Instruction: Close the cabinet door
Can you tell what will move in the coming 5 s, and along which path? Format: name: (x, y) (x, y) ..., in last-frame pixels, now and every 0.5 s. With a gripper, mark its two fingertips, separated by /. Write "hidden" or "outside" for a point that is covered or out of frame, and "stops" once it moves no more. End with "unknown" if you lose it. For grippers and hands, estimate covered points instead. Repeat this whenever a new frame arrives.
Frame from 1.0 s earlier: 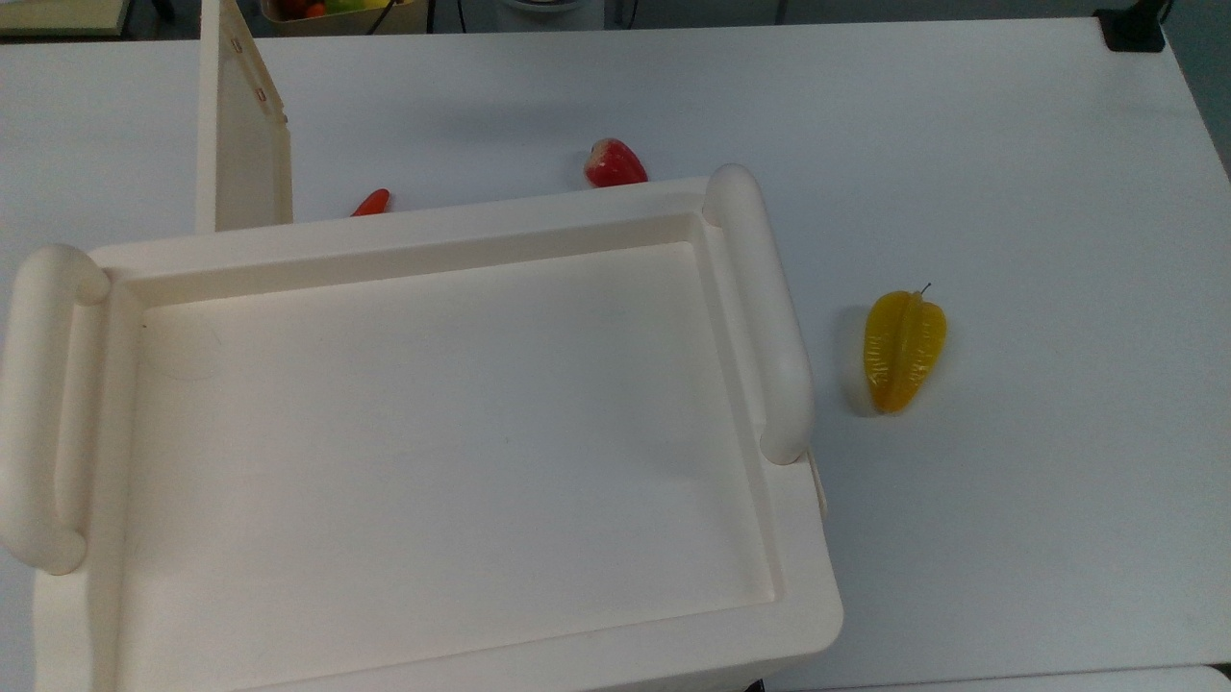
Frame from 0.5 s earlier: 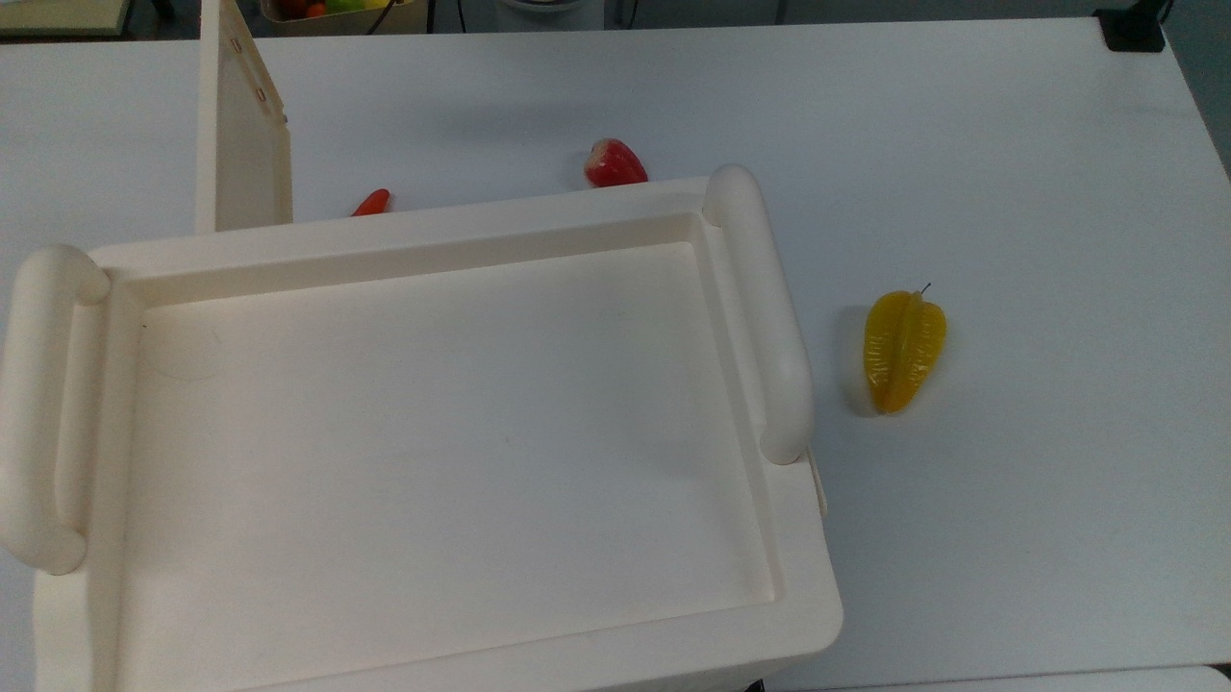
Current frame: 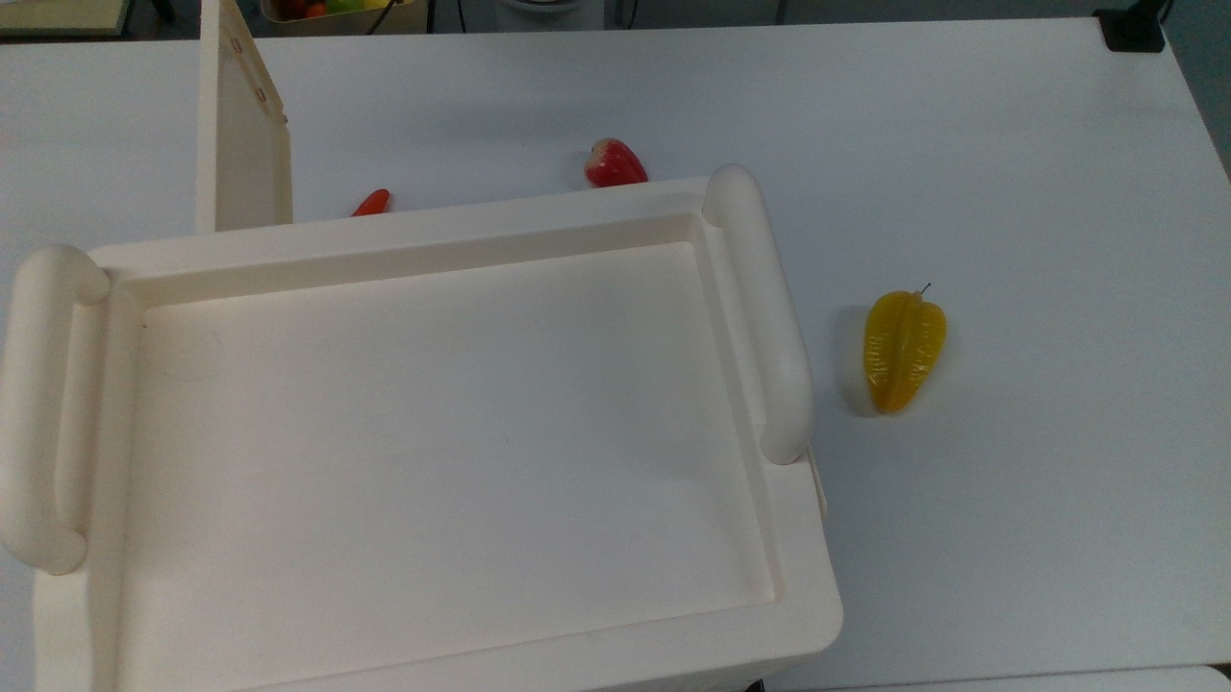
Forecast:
cream cabinet door: (246, 177) (246, 177) (246, 177) (249, 177) (289, 179) (356, 198) (400, 219) hidden hidden hidden hidden
black two-finger gripper: outside outside outside (177, 108)/(189, 105) (249, 138)/(259, 134) (359, 165)/(371, 162) (444, 207)/(456, 206) (519, 276)/(531, 275) (539, 296)/(551, 294) (503, 240)/(515, 238) (419, 121)/(454, 121)

